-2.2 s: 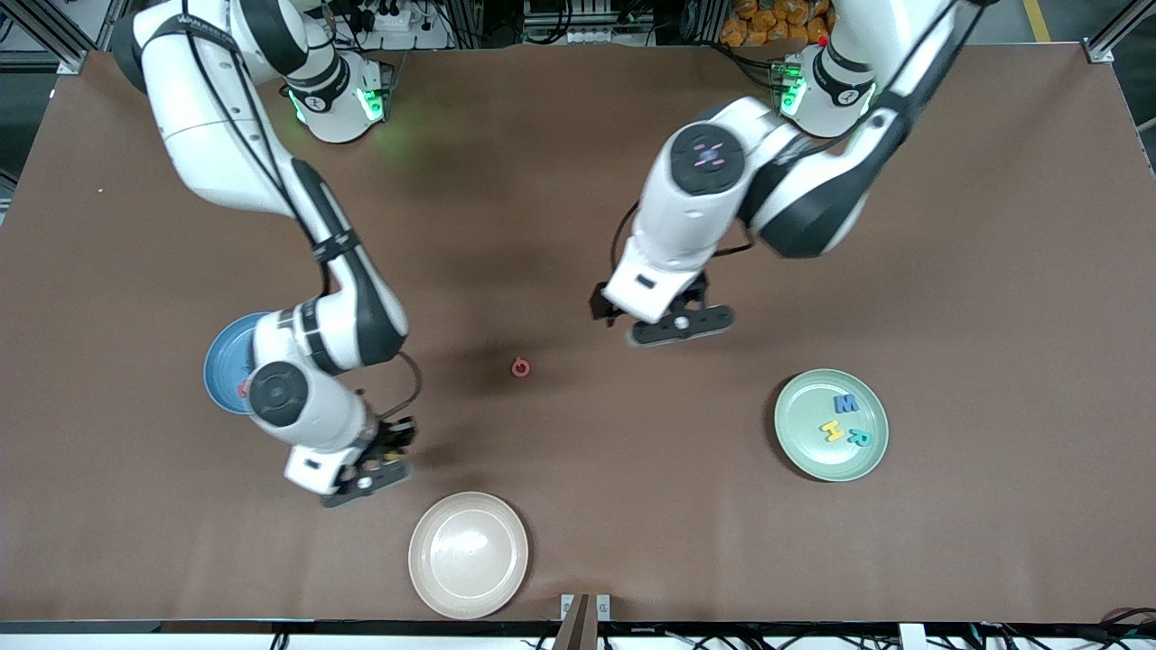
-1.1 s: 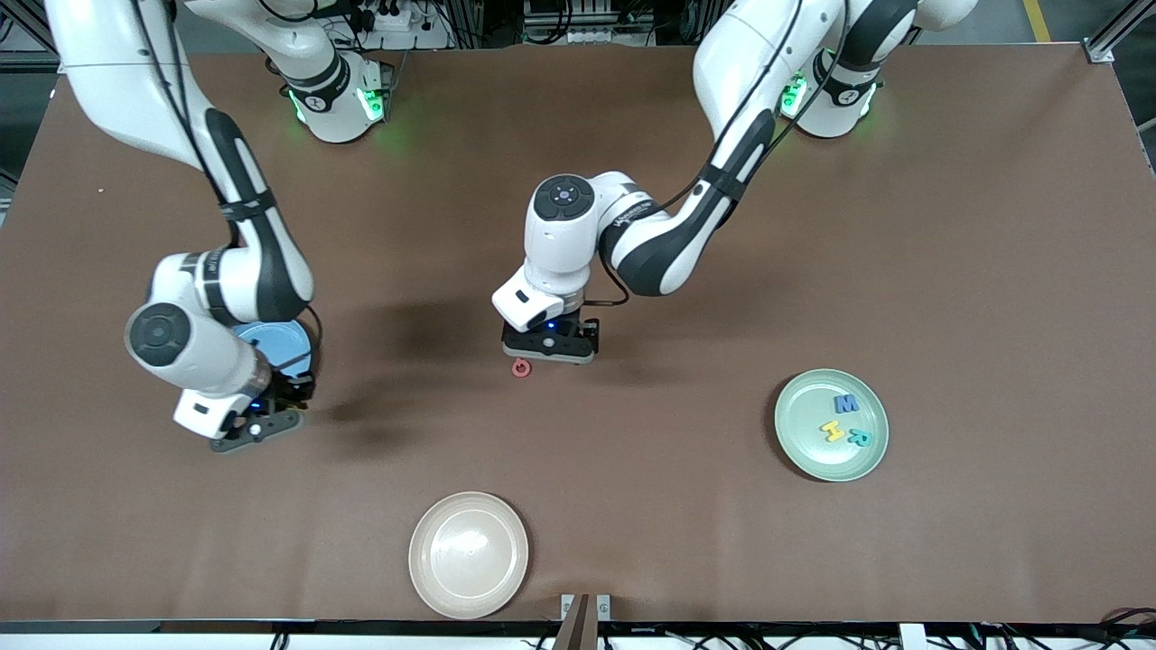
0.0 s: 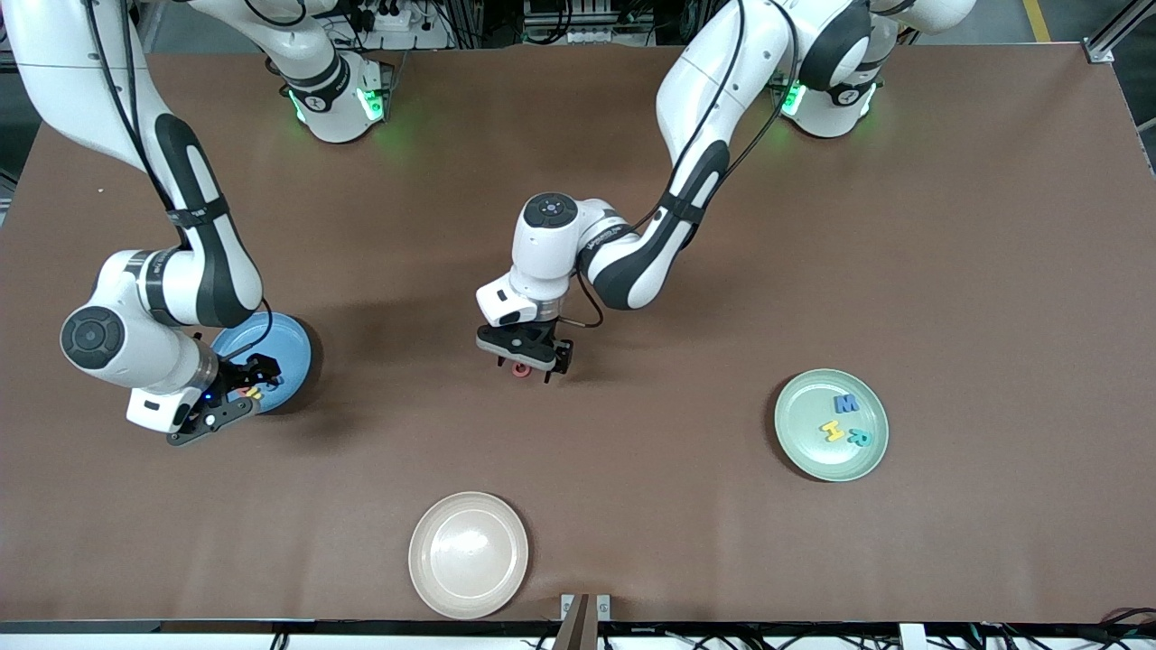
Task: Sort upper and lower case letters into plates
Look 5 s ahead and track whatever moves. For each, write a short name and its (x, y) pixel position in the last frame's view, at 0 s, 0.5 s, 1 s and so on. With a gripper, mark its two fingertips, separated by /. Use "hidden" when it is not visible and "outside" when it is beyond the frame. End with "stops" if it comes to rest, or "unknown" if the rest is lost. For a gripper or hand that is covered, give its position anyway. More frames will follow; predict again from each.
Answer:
robot's left gripper: (501, 363)/(544, 378) (505, 367)/(546, 382) (504, 364)/(545, 378) (508, 364)/(547, 379) (510, 367)/(543, 379) (512, 369)/(540, 379) (516, 372)/(534, 379) (511, 373)/(528, 378) (567, 397)/(588, 398) (694, 379)/(717, 373) (800, 384)/(821, 376)
robot's right gripper: (223, 405)/(271, 382) (215, 405)/(266, 383) (203, 382)/(256, 362) (201, 347)/(255, 332) (199, 326)/(255, 319) (160, 302)/(222, 299) (94, 271)/(165, 271) (66, 251)/(141, 253) (60, 251)/(135, 258) (58, 243)/(135, 247) (19, 232)/(100, 238)

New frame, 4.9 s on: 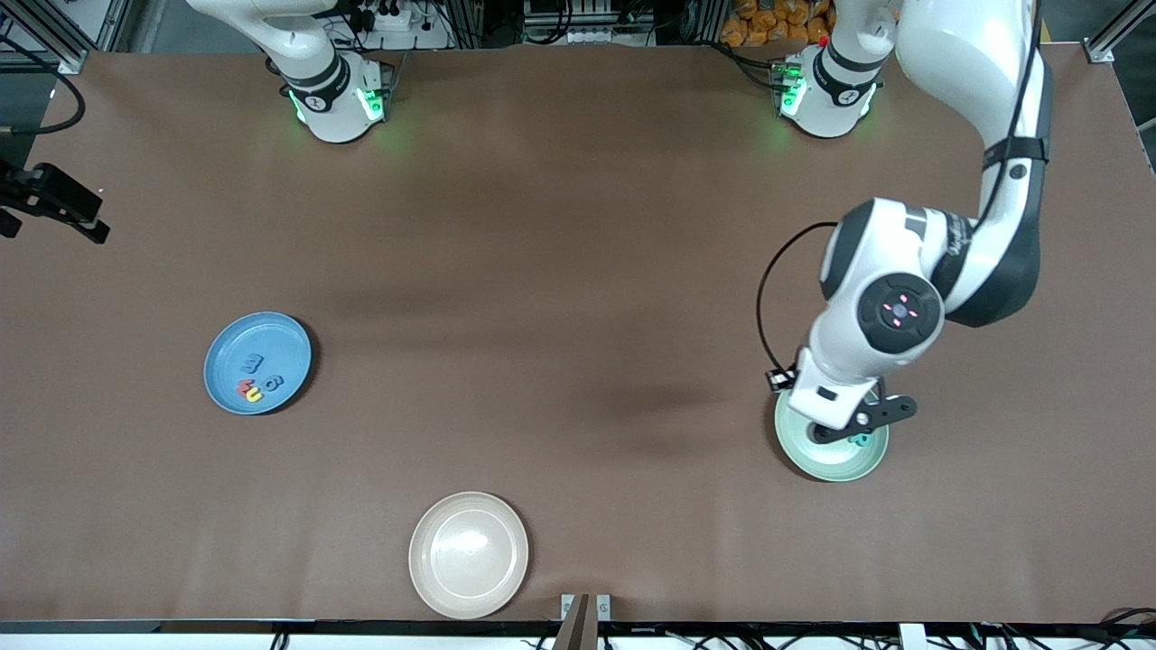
robot's left gripper: (792, 383)/(813, 376) (826, 398)/(844, 391) (832, 411)/(860, 400) (843, 422)/(895, 402) (893, 392)/(953, 372) (943, 339)/(1009, 317) (995, 277)/(1067, 256) (998, 257)/(1071, 237) (1012, 243)/(1088, 225) (999, 236)/(1080, 226) (987, 232)/(1070, 231)

